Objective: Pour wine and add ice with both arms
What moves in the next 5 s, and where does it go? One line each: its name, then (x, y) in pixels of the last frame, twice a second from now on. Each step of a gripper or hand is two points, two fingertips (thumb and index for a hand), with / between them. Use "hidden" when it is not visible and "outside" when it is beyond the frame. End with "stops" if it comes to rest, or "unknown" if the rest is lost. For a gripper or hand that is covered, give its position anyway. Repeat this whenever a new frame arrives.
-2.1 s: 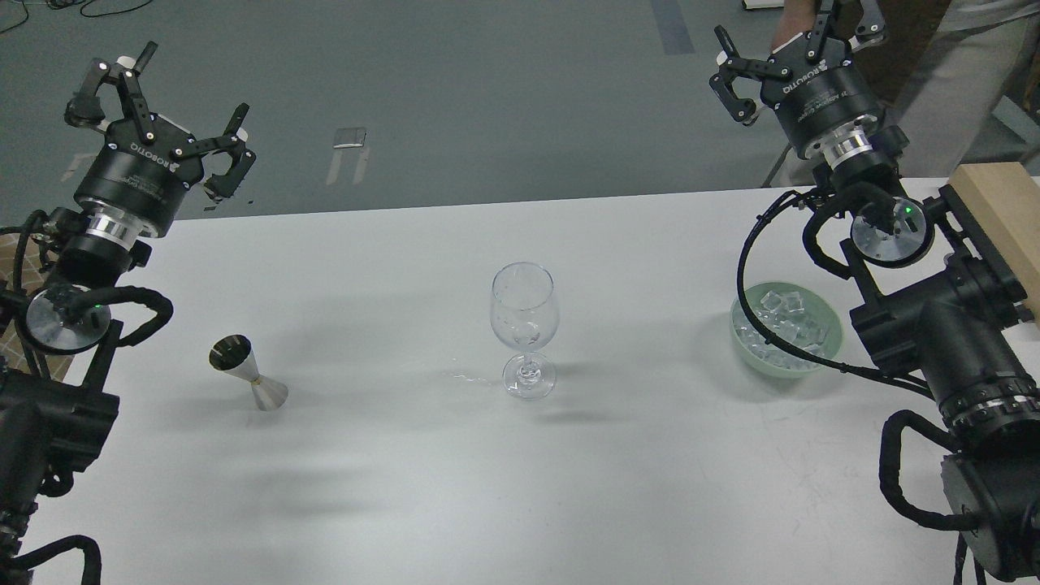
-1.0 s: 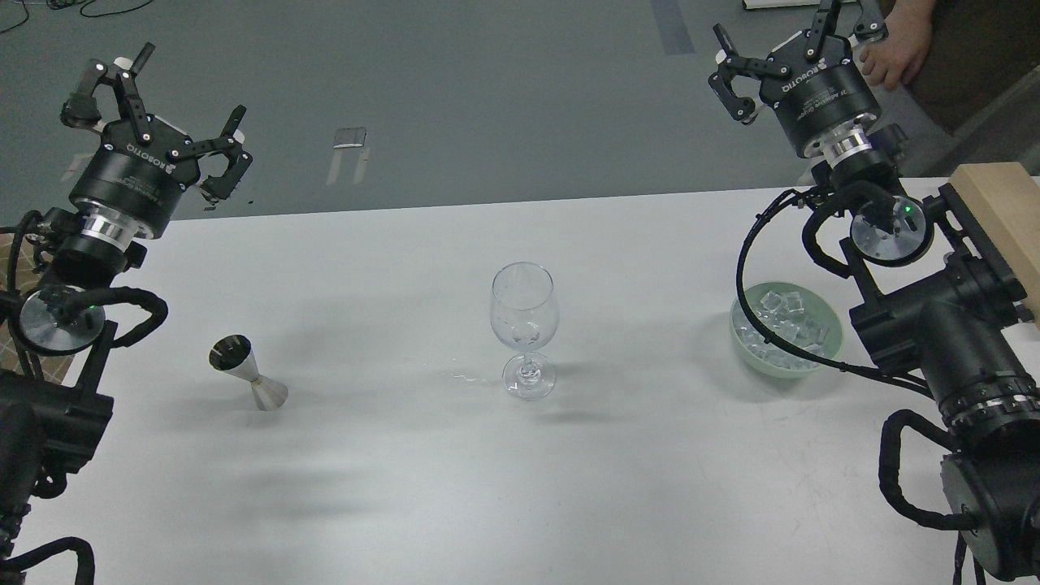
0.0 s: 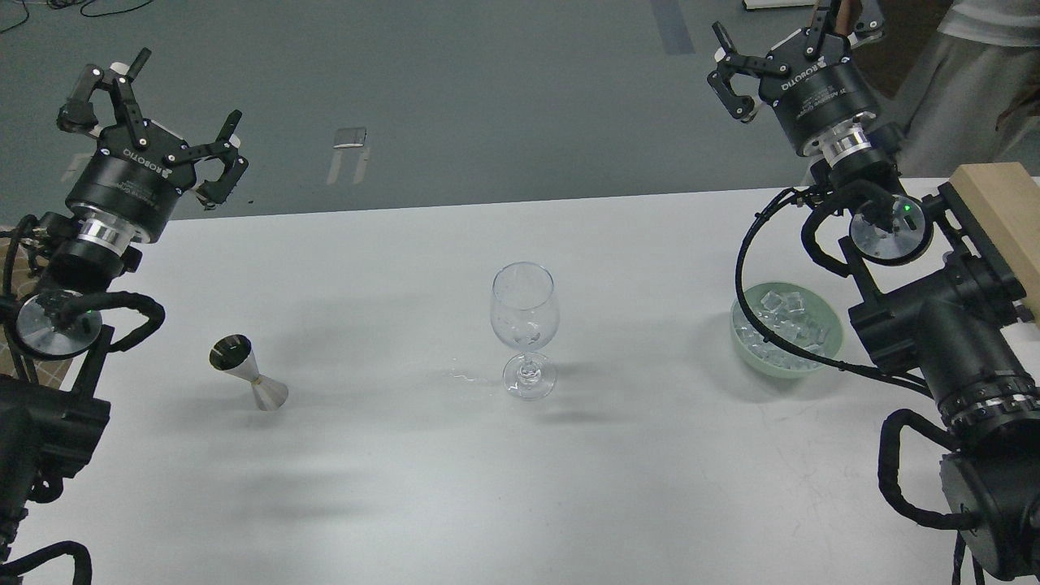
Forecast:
human hand: (825, 33)/(829, 49) (803, 39)/(787, 49) (800, 41)/(782, 50) (801, 40)/(783, 50) (805, 41)/(795, 52) (819, 49)/(827, 64) (888, 62)/(896, 78) (951, 71)/(961, 87) (929, 54)/(936, 72) (897, 58)/(904, 75) (865, 61)/(872, 77)
robot's left gripper: (146, 54)/(231, 110) (147, 60)/(232, 115) (137, 69)/(222, 122) (89, 66)/(190, 122) (46, 120)/(154, 170) outside/(110, 197) (18, 224)/(130, 254) (41, 276)/(148, 299) (49, 300)/(159, 327) (135, 347)/(230, 370) (159, 372)/(248, 391)
robot's right gripper: outside/(719, 25) outside/(719, 24) outside/(720, 25) outside/(716, 32) outside/(706, 44) stops

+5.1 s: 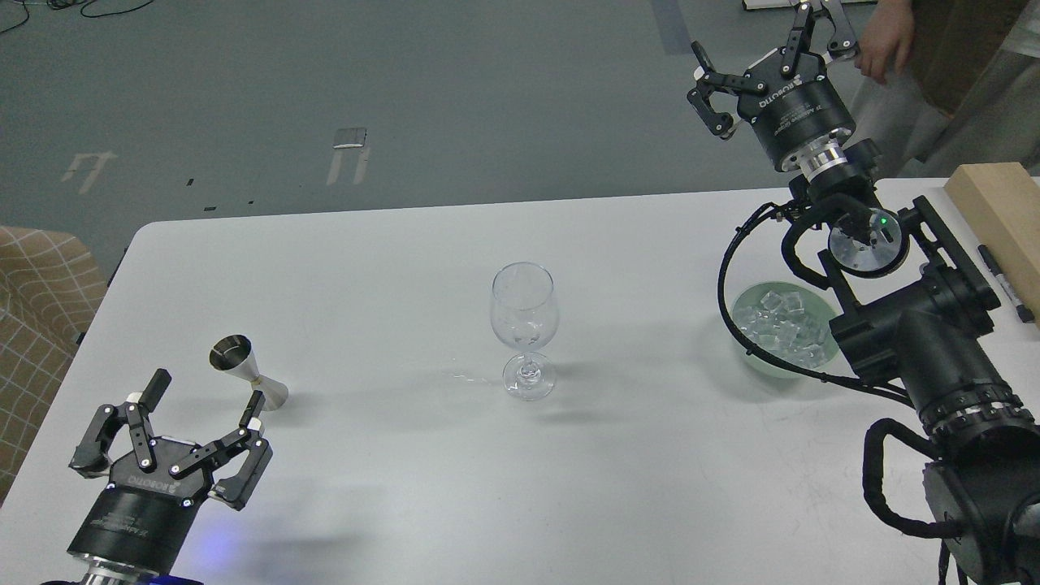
human hand: (858, 62)/(865, 78) (843, 57)/(854, 75) (836, 56)/(847, 74) (840, 61)/(851, 78) (853, 51)/(862, 67) (871, 9)/(878, 21) (912, 19)/(916, 31) (930, 44)/(934, 59) (990, 65)/(998, 84) outside outside
robot's left gripper: (166, 375)/(254, 394) (188, 401)/(269, 414) (197, 397)/(275, 406) (200, 397)/(276, 404) (196, 389)/(271, 392) (205, 386)/(277, 387) (211, 376)/(278, 378) (214, 365)/(277, 366) (221, 360)/(275, 360) (227, 359)/(274, 360) (231, 356)/(269, 357)

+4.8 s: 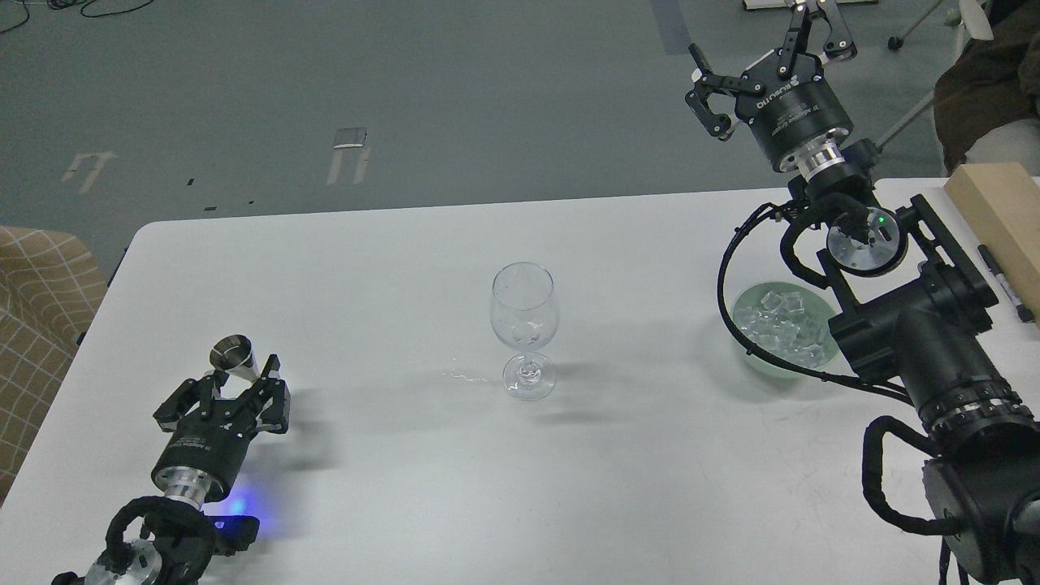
steel jigger: (249, 372) (249, 372) (246, 366) (243, 355) (241, 340) (240, 317) (243, 284) (290, 264) (337, 244) (372, 241) (392, 241)
robot's left gripper: (229, 358)/(270, 358) (236, 355)/(265, 355) (241, 354)/(261, 354) (242, 350)/(258, 351) (239, 338)/(255, 338) (239, 318)/(256, 319) (235, 274)/(253, 277) (287, 237)/(304, 242) (340, 229)/(357, 236) (375, 230)/(391, 238) (401, 235)/(417, 243)

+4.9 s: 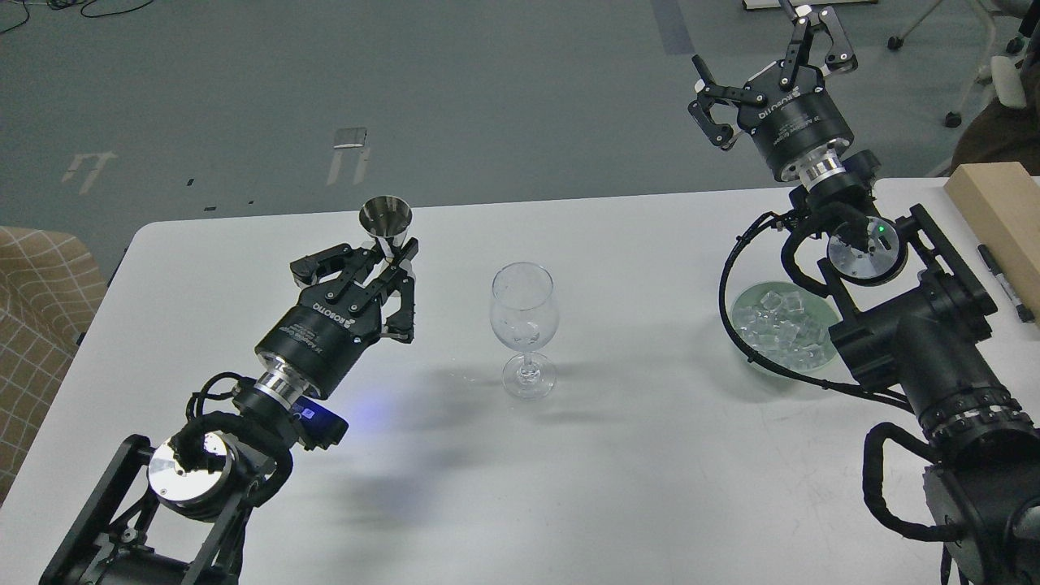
steel jigger: (388, 242) (408, 237) (426, 234) (427, 239) (431, 232) (444, 222) (453, 211) stops
robot's left gripper: (396, 234)/(413, 242) (414, 229)/(429, 238) (433, 224)/(448, 234) (433, 226)/(448, 237) (437, 220)/(452, 232) (454, 205)/(468, 217) (463, 196)/(478, 209) (473, 198)/(487, 212) (473, 194)/(485, 209) (470, 192)/(482, 207) (463, 190)/(474, 205)

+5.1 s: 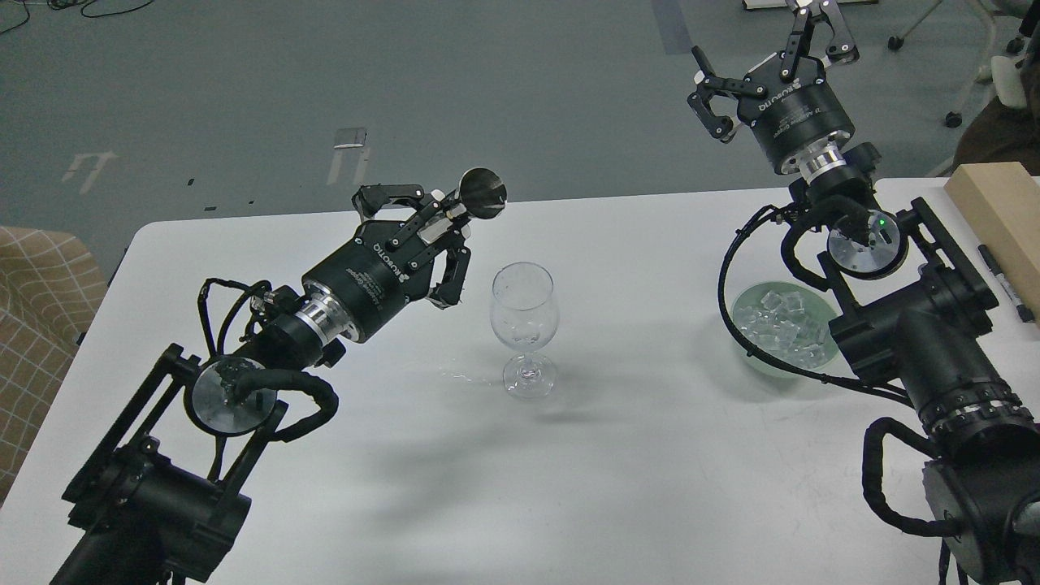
steel jigger: (457, 210) (483, 213) (491, 215) (482, 215) (476, 215) (474, 216) (471, 214) (469, 213) (468, 213) (468, 211) (465, 204)
robot's left gripper: (463, 189)/(474, 204) (485, 189)/(495, 205) (499, 191)/(509, 208) (486, 191)/(496, 207) (482, 193)/(491, 210) (479, 194)/(487, 211) (477, 193)/(484, 207) (474, 192)/(480, 206) (471, 186)/(475, 200) (471, 185)/(475, 198) (466, 178)/(468, 191)

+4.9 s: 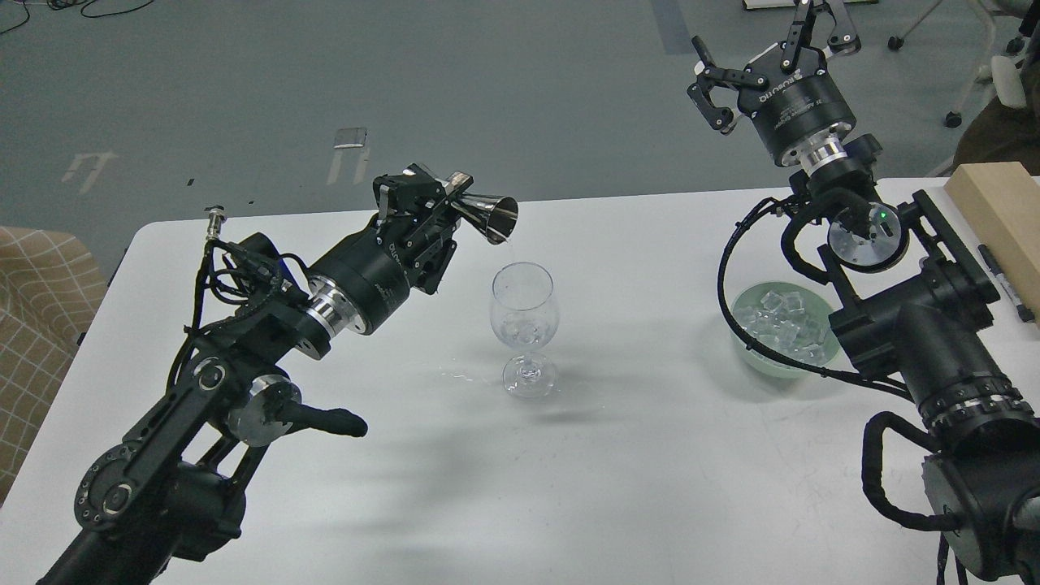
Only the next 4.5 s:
steel jigger: (465, 205) (470, 201) (470, 200) (457, 199) (432, 200) (338, 197) (251, 212) (225, 265) (217, 287) (223, 303)
robot's left gripper: (466, 178)/(469, 192) (470, 173)/(472, 186) (471, 172)/(473, 184) (466, 175)/(470, 189) (433, 181)/(442, 195) (328, 183)/(341, 194) (247, 213)/(264, 219) (223, 261)/(242, 265) (212, 274)/(233, 278) (210, 287)/(239, 292)

